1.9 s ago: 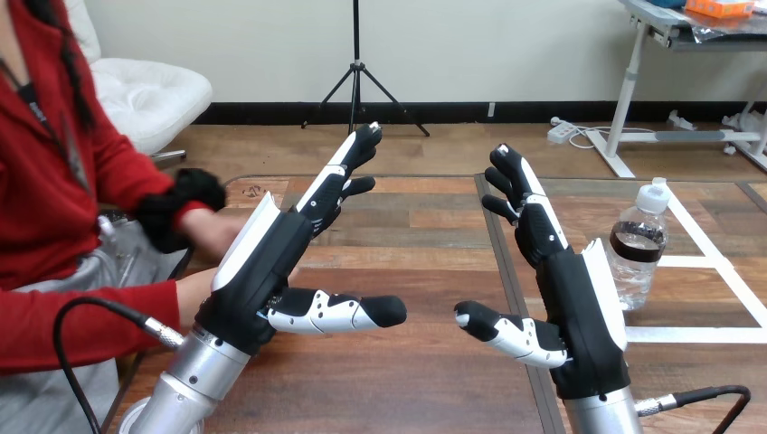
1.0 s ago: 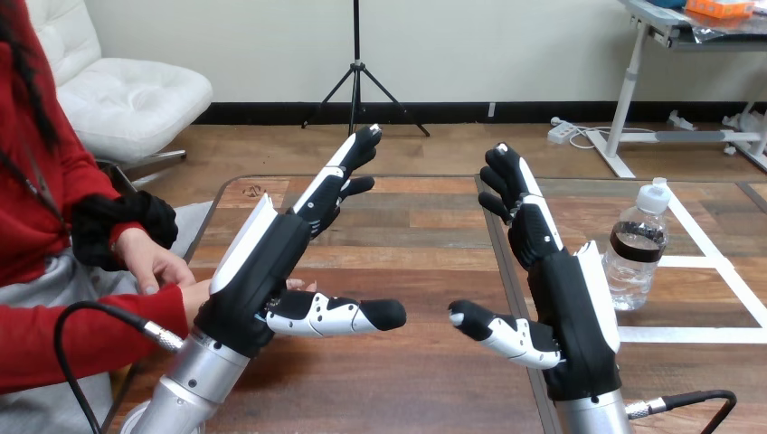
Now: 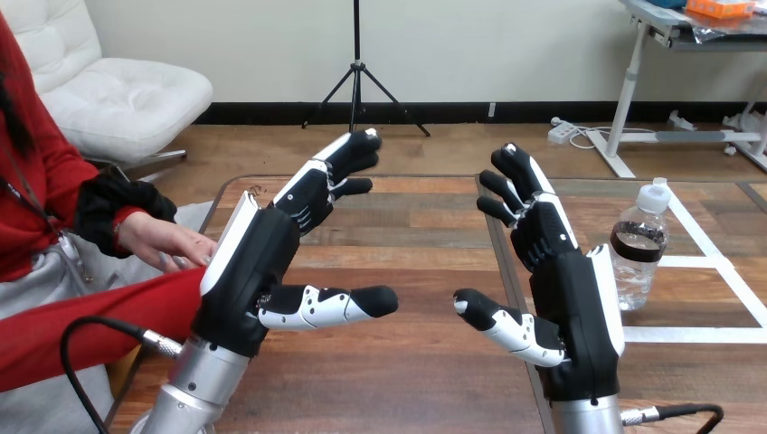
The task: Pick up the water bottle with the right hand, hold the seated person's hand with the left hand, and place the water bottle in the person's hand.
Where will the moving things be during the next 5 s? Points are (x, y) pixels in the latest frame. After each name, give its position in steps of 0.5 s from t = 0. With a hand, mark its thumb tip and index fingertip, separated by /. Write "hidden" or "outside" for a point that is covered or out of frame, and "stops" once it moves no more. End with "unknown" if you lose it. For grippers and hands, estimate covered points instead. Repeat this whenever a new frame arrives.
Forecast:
left robot hand: (394, 300)/(375, 133) (387, 294)/(366, 143) (386, 294)/(361, 146) (374, 287)/(348, 140) (372, 287)/(343, 140) (370, 284)/(343, 141) (366, 283)/(339, 143) (366, 283)/(340, 144) stops
right robot hand: (455, 299)/(509, 146) (488, 282)/(560, 144) (526, 264)/(620, 134) (558, 269)/(658, 137) (606, 263)/(717, 139) (652, 257)/(765, 146) (684, 252)/(765, 158) (696, 252)/(765, 180) (676, 253)/(765, 201) (657, 249)/(756, 203) (636, 252)/(727, 211)
human hand (scrunchie on wrist) on the left: (221, 252)/(210, 264) (221, 241)/(207, 253) (216, 252)/(203, 263) (206, 248)/(197, 260) (212, 228)/(201, 246) (273, 197)/(276, 216) (302, 206)/(300, 224) (314, 210)/(310, 228) stops
human hand (wearing ring) on the right: (276, 270)/(276, 294) (272, 266)/(270, 293) (270, 266)/(266, 293) (262, 266)/(260, 294) (258, 277)/(256, 305) (264, 294)/(261, 320) (295, 302)/(294, 326) stops

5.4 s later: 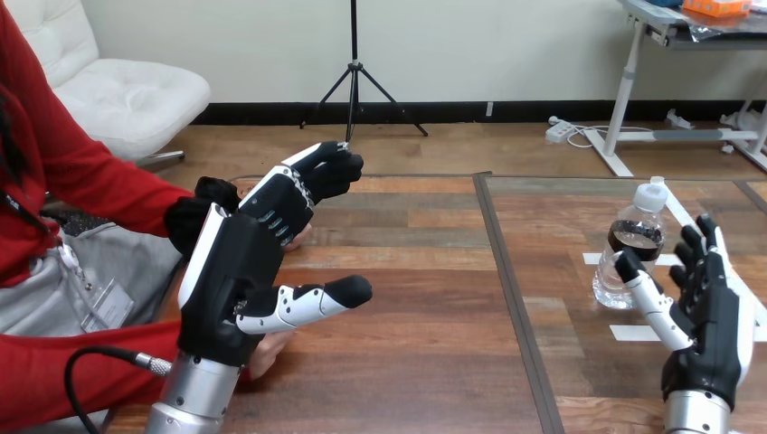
clear water bottle: (632, 248) (632, 248) (629, 247) (621, 245) (613, 242) (610, 241) (610, 241) (610, 241) (608, 240) stops
left robot hand: (369, 288)/(346, 146) (368, 290)/(346, 149) (366, 290)/(346, 149) (366, 292)/(347, 149) (365, 294)/(346, 149) (363, 297)/(344, 151) (359, 299)/(341, 156) (352, 298)/(333, 154) (346, 297)/(326, 152) stops
right robot hand: (620, 254)/(703, 218) (604, 260)/(684, 231) (601, 259)/(679, 236) (593, 255)/(670, 235) (587, 253)/(662, 233) (587, 252)/(661, 233) (583, 255)/(658, 236) (580, 253)/(654, 237) (580, 248)/(652, 233) (583, 239)/(655, 223) (585, 232)/(658, 213)

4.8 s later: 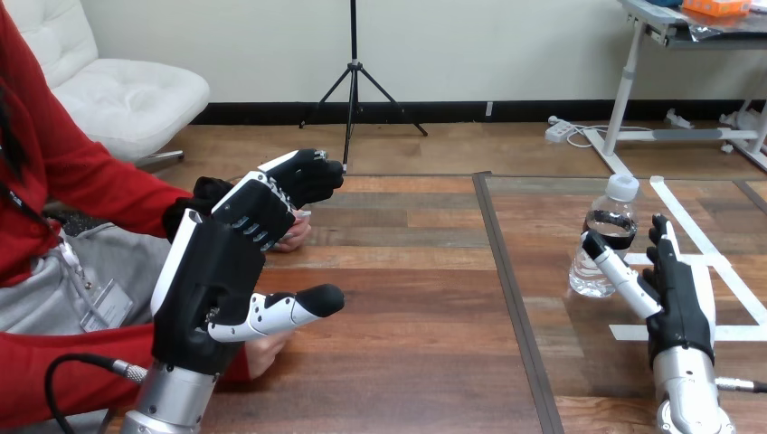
clear water bottle: (604, 237) (604, 237) (604, 237) (604, 237) (604, 237) (604, 237) (604, 237) (604, 237) (604, 237) (597, 239) (564, 243)
left robot hand: (342, 297)/(324, 153) (340, 299)/(324, 155) (337, 299)/(320, 157) (330, 298)/(312, 159) (327, 304)/(308, 165) (320, 315)/(301, 174) (313, 326)/(293, 184) (310, 331)/(287, 189) (308, 336)/(286, 191) (310, 336)/(289, 191) (309, 342)/(291, 197)
right robot hand: (586, 235)/(658, 216) (584, 230)/(656, 213) (581, 230)/(652, 214) (579, 230)/(651, 215) (580, 222)/(654, 207) (579, 212)/(656, 196) (574, 212)/(652, 199) (569, 219)/(648, 207) (561, 228)/(642, 210) (556, 234)/(634, 215) (550, 247)/(597, 230)

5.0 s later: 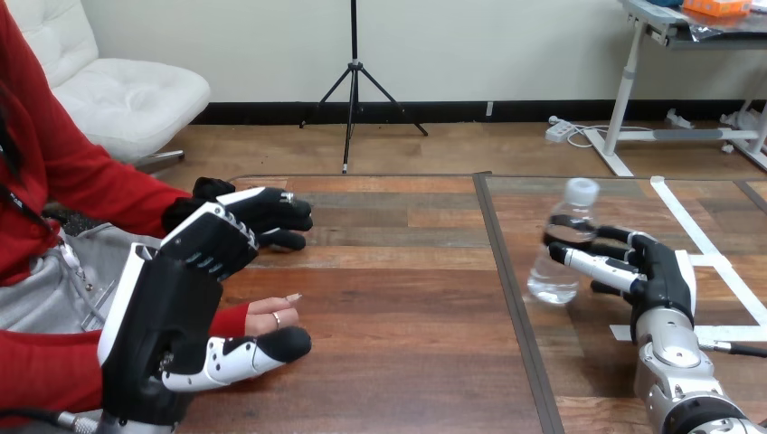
left robot hand: (309, 342)/(291, 197) (308, 344)/(292, 202) (313, 345)/(298, 204) (320, 345)/(304, 205) (322, 340)/(309, 199) (326, 332)/(314, 192) (330, 330)/(319, 188) (334, 330)/(326, 191) (339, 332)/(332, 192) stops
right robot hand: (550, 247)/(597, 230) (554, 250)/(590, 240) (557, 248)/(590, 242) (560, 246)/(592, 241) (556, 240)/(582, 233) (548, 240)/(581, 227) (533, 243)/(582, 217) (530, 231)/(597, 210) (536, 221)/(610, 206) (535, 226)/(609, 212) (535, 231)/(609, 218)

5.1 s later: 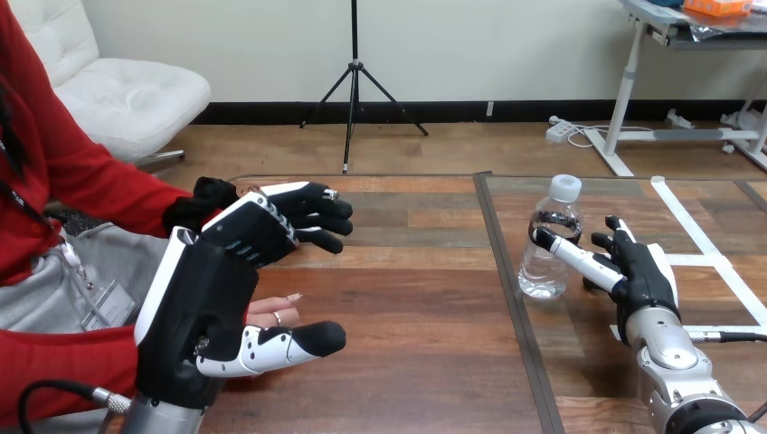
clear water bottle: (550, 239) (548, 237) (545, 236) (544, 235) (546, 239) (552, 245) (555, 251) (558, 256) (556, 254) (555, 248) (552, 239)
left robot hand: (344, 336)/(336, 194) (345, 339)/(334, 197) (347, 342)/(333, 200) (351, 345)/(334, 202) (359, 348)/(342, 204) (362, 351)/(346, 208) (359, 355)/(342, 211) (355, 357)/(339, 213) (353, 354)/(336, 209) (354, 351)/(337, 205) (358, 346)/(340, 197)
right robot hand: (535, 233)/(609, 219) (520, 234)/(594, 217) (505, 236)/(580, 215) (495, 235)/(569, 211) (497, 235)/(564, 210) (507, 238)/(559, 217) (518, 234)/(556, 226) (528, 230)/(553, 234) (530, 225)/(554, 233) (531, 218)/(554, 226) (527, 212)/(552, 213)

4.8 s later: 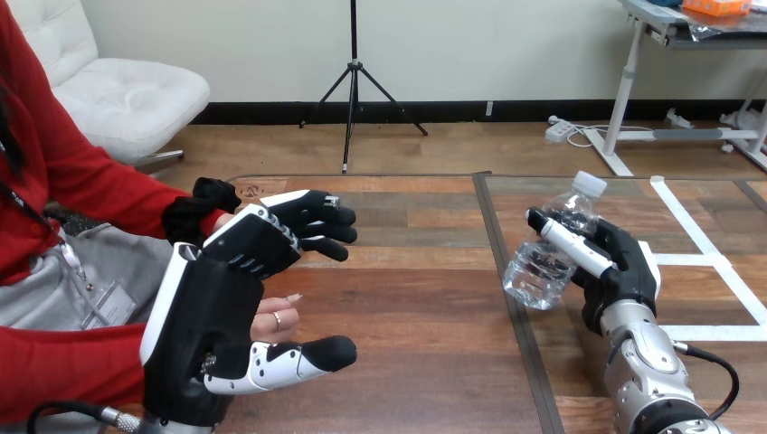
clear water bottle: (552, 243) (550, 233) (546, 215) (538, 213) (534, 226) (532, 246) (529, 253) (524, 258) (523, 261) (521, 265) (516, 264)
left robot hand: (355, 349)/(338, 200) (363, 343)/(344, 193) (378, 337)/(356, 188) (375, 334)/(353, 186) (358, 337)/(342, 187) (336, 343)/(329, 188) (308, 360)/(313, 206) (279, 379)/(298, 227) (257, 399)/(286, 251) (242, 418)/(277, 275) (233, 431)/(274, 293)
right robot hand: (529, 215)/(552, 221) (525, 207)/(551, 203) (519, 197)/(548, 183) (508, 204)/(545, 175) (502, 221)/(542, 184) (500, 242)/(539, 200) (497, 251)/(534, 207) (494, 259)/(528, 212) (491, 263)/(525, 214) (488, 268)/(521, 216) (482, 269)/(516, 213)

